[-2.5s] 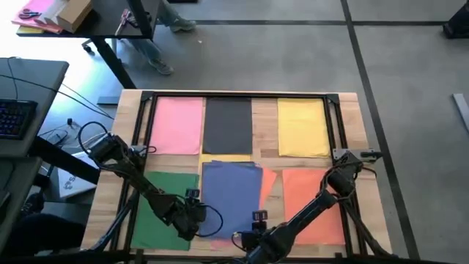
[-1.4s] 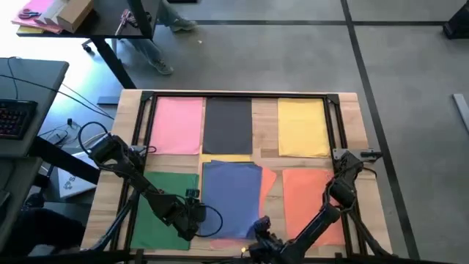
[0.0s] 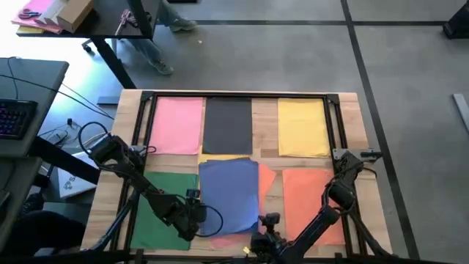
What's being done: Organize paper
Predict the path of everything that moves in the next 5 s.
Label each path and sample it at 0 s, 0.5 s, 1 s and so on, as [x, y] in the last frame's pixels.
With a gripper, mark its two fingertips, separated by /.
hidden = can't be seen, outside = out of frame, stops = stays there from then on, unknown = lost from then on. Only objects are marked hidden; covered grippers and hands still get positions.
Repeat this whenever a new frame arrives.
blue paper sheets: [229, 197] [229, 197] [231, 194] [232, 190] [233, 186] [236, 187] [237, 187] [237, 186] [237, 187] [236, 187] [232, 191]
green paper sheet: hidden hidden hidden hidden [228, 188] [231, 190] [232, 191] [232, 191] [231, 192] [229, 193] [215, 196]
right gripper: [256, 232]/[259, 230] [257, 229]/[260, 228] [257, 225]/[260, 224] [256, 221]/[259, 220] [256, 216]/[259, 216] [258, 218]/[261, 217] [259, 218]/[262, 217] [258, 218]/[261, 217] [258, 218]/[261, 218] [257, 219]/[260, 218] [256, 222]/[259, 221]

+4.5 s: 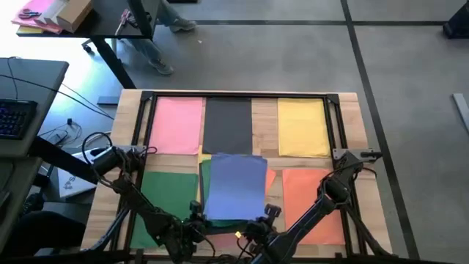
blue paper sheets: [236, 187] [232, 191] [229, 196] [228, 197] [229, 197] [231, 195] [233, 194] [236, 193] [242, 195] [246, 197] [246, 196]
green paper sheet: [229, 193] [215, 196] [200, 198] [183, 201] [165, 203] stops
left gripper: [210, 221]/[211, 224] [197, 222]/[199, 225] [185, 223]/[186, 226] [170, 225]/[172, 227] [155, 227]/[158, 228] [152, 230]/[155, 232] [149, 230]/[155, 234] [169, 227]/[172, 235] [196, 225]/[195, 235] [205, 225]/[204, 234] [206, 225]/[206, 234]
right gripper: [257, 219]/[260, 218] [256, 222]/[259, 221] [255, 225]/[258, 225] [255, 226]/[258, 226] [256, 226]/[259, 226] [257, 224]/[260, 224] [258, 222]/[261, 222] [260, 221]/[263, 221] [266, 225]/[269, 225] [266, 229]/[272, 229] [248, 222]/[258, 223]

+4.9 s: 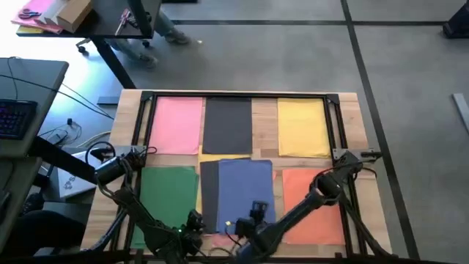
blue paper sheets: [246, 197] [245, 196] [245, 196] [245, 196] [245, 196] [238, 196] [238, 197] [242, 198] [238, 198] stops
black paper sheet: [229, 197] [228, 197] [228, 197] [228, 197] [228, 197] [219, 190] [212, 187] [205, 160] [224, 126] [236, 115] [235, 131]
left gripper: [206, 225]/[205, 234] [207, 224]/[207, 232] [210, 224]/[210, 231] [210, 225]/[210, 230] [210, 224]/[211, 227] [203, 215]/[205, 217] [197, 205]/[198, 207] [186, 163]/[187, 165] [199, 114]/[199, 117] [217, 116]/[217, 119] [222, 148]/[223, 150]
right gripper: [249, 222]/[260, 224] [245, 221]/[251, 221] [246, 221]/[250, 221] [246, 221]/[250, 221] [246, 221]/[250, 221] [247, 224]/[251, 225] [247, 226]/[251, 227] [247, 229]/[251, 230] [245, 228]/[249, 228] stops

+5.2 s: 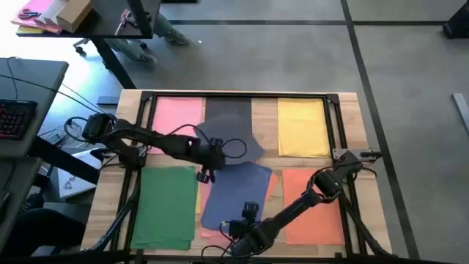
black paper sheet: [234, 139] [235, 139] [229, 126] stops
left gripper: [220, 159]/[221, 161] [217, 153]/[218, 154] [216, 147]/[224, 152] [210, 154]/[219, 159] [204, 161]/[214, 165] [197, 173]/[206, 176] [188, 193]/[198, 195] [192, 216]/[199, 221] [204, 221]/[210, 226] [208, 221]/[213, 224] [209, 219]/[213, 221]

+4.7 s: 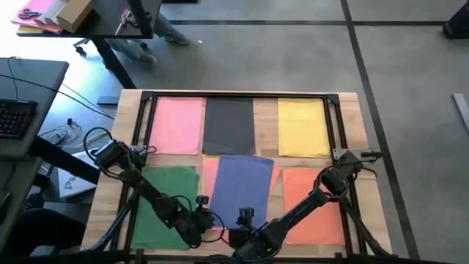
left gripper: [209, 221]/[213, 223] [209, 218]/[213, 220] [210, 214]/[213, 216] [212, 209]/[215, 213] [210, 203]/[213, 208] [211, 200]/[214, 204] stops
right gripper: [242, 226]/[246, 227] [241, 221]/[245, 222] [239, 217]/[244, 218] [238, 216]/[242, 216] [237, 215]/[241, 216] [236, 214]/[241, 215] [232, 212]/[239, 212] [227, 209]/[236, 208] [225, 205]/[234, 206] [229, 200]/[237, 207] [237, 208]/[243, 210]

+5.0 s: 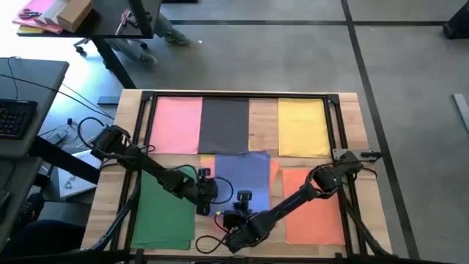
left gripper: [213, 199]/[215, 202] [212, 208]/[213, 210] [211, 216]/[212, 219] [210, 224]/[211, 228] [210, 222]/[211, 227] [210, 221]/[212, 225] [211, 219]/[213, 224] [211, 217]/[212, 223] [210, 213]/[210, 224] [207, 224]/[204, 234] [210, 224]/[206, 233]

